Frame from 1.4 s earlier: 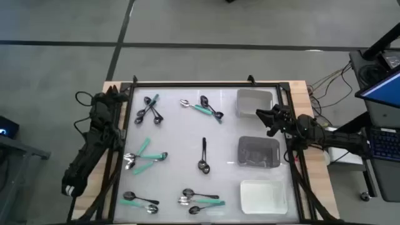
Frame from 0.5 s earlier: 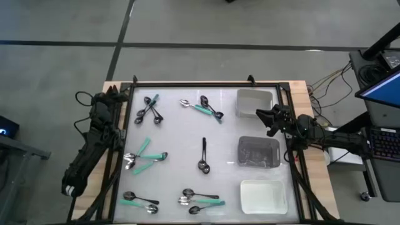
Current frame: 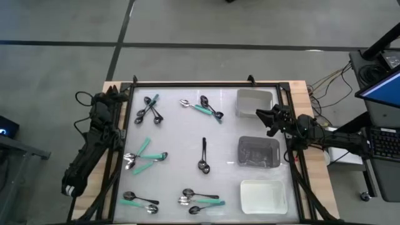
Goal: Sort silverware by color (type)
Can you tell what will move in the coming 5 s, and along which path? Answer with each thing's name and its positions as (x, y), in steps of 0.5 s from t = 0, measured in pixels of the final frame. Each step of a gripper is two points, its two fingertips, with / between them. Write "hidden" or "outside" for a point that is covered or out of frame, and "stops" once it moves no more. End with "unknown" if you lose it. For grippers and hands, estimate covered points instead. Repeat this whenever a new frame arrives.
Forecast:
robot's left gripper: (112, 86)/(115, 86) (112, 86)/(115, 86) (112, 86)/(115, 86) (112, 86)/(115, 86) (112, 86)/(115, 86) (112, 86)/(115, 86) (112, 86)/(115, 86) (112, 87)/(115, 86) (110, 87)/(113, 86) (115, 87)/(118, 86) (141, 96)/(142, 97)

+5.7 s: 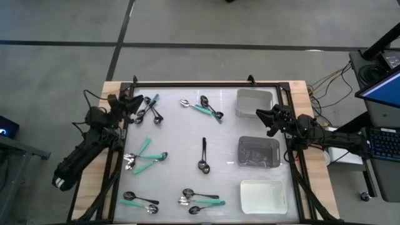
robot's left gripper: (144, 96)/(144, 98) (143, 89)/(144, 91) (154, 80)/(155, 81) (157, 81)/(159, 82) (155, 101)/(157, 101) (164, 102)/(166, 103) (171, 109)/(172, 110) (181, 106)/(183, 107) (189, 109)/(191, 113) (196, 106)/(196, 111) (195, 107)/(194, 112)

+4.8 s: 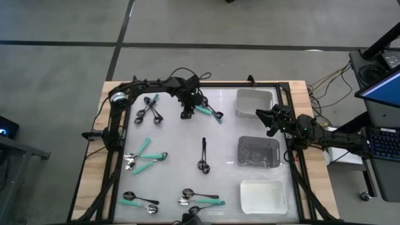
silver spoon with mint handle: (196, 107) (196, 107) (196, 107) (195, 107) (193, 105) (216, 95) (238, 86) (252, 89) (252, 99) (253, 105) (253, 107)
robot's left gripper: (195, 109)/(194, 114) (195, 105)/(193, 110) (195, 105)/(194, 110) (193, 106)/(193, 107) (192, 105)/(192, 105) (216, 93)/(216, 94) (243, 84)/(243, 84) (252, 90)/(252, 90) (252, 95)/(252, 96) (247, 102)/(247, 105) (206, 117)/(206, 119)

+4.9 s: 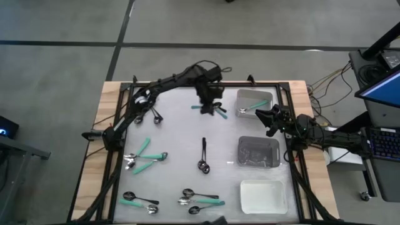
silver spoon with mint handle: (138, 154) (138, 154) (138, 154) (138, 154) (138, 154) (138, 154) (138, 154) (137, 152) (136, 150) (149, 144) (175, 129)
robot's left gripper: (211, 113)/(211, 116) (197, 122)/(197, 124) (192, 119)/(192, 121) (168, 115)/(170, 118) (154, 127)/(157, 129) (146, 136)/(149, 138) (142, 143)/(145, 145) (141, 146)/(144, 148) (142, 143)/(144, 144) (153, 144)/(154, 145) (192, 118)/(192, 120)

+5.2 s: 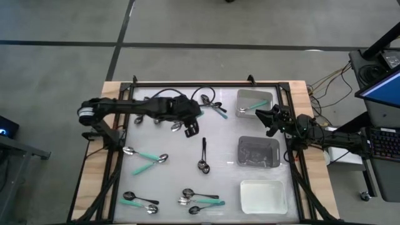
silver spoon with mint handle: (187, 121) (194, 120) (202, 119) (205, 119) (206, 118) (207, 113) (206, 110) (204, 101) (203, 101) (202, 101) (205, 105)
robot's left gripper: (195, 116)/(196, 118) (207, 118)/(207, 120) (212, 116)/(212, 118) (212, 114)/(212, 116) (214, 113)/(214, 115) (213, 108)/(214, 110) (213, 103)/(213, 104) (209, 95)/(210, 97) (209, 96)/(210, 98) (207, 95)/(208, 96) (211, 99)/(212, 100)
robot's right gripper: (254, 113)/(254, 112) (254, 113)/(254, 112) (258, 106)/(259, 105) (262, 101)/(262, 100) (253, 105)/(253, 104) (233, 103)/(234, 102) (227, 99)/(231, 96) (217, 98)/(220, 96) (208, 96)/(211, 93) stops

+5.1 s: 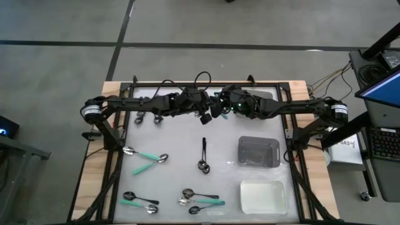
silver spoon with mint handle: (206, 106) (207, 105) hidden hidden hidden (252, 105) hidden hidden hidden (252, 106) (252, 106)
robot's left gripper: (212, 100)/(213, 102) (213, 100)/(214, 102) (213, 105)/(214, 108) (207, 110)/(208, 113) (204, 112)/(205, 116) (204, 113)/(205, 116) (200, 115)/(201, 118) (190, 134)/(190, 137) (184, 141)/(184, 144) (171, 142)/(172, 145) (171, 136)/(172, 139)
robot's right gripper: (210, 95)/(214, 93) (212, 94)/(212, 94) (225, 89)/(226, 88) (242, 80)/(243, 79) (249, 87)/(250, 86) (248, 91)/(252, 87) (230, 97)/(233, 93) (222, 103)/(225, 99) (217, 117)/(218, 113) (210, 135)/(210, 131) (206, 148)/(204, 145)

